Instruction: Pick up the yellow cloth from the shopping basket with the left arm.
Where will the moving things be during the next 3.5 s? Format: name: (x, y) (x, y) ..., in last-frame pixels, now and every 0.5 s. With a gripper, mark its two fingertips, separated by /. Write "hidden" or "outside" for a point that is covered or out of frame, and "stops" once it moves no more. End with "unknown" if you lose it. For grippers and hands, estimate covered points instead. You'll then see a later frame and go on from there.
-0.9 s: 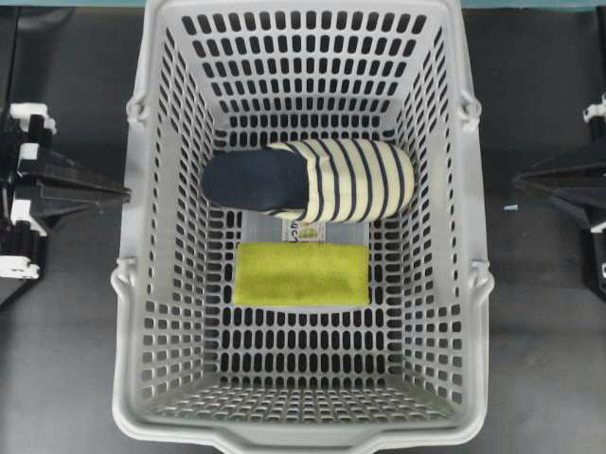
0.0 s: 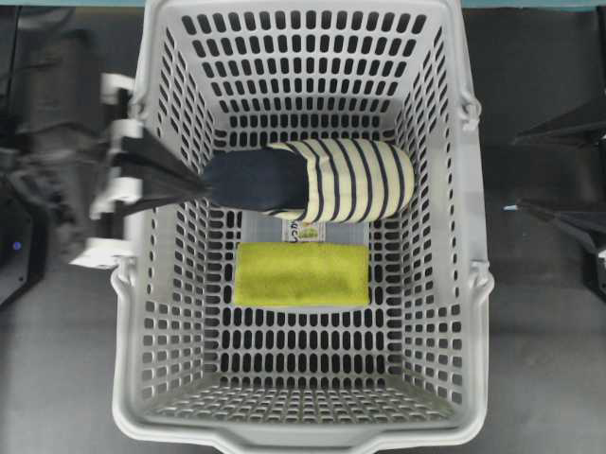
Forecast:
yellow cloth: (301, 274) (301, 274) (301, 274) (300, 281) (310, 263) (325, 205) (322, 193) (316, 193)
robot's left gripper: (232, 181)/(231, 190) (317, 198)/(317, 272) (328, 237)/(327, 303) (316, 258)/(314, 291) (339, 249)/(338, 267) (353, 196)/(353, 217) (349, 189)/(350, 210) (335, 189)/(335, 210)
robot's right gripper: (540, 207)/(537, 126) (555, 207)/(552, 125) (580, 204)/(575, 120) (582, 204)/(577, 121) (588, 205)/(582, 121) (586, 208)/(579, 126) stops

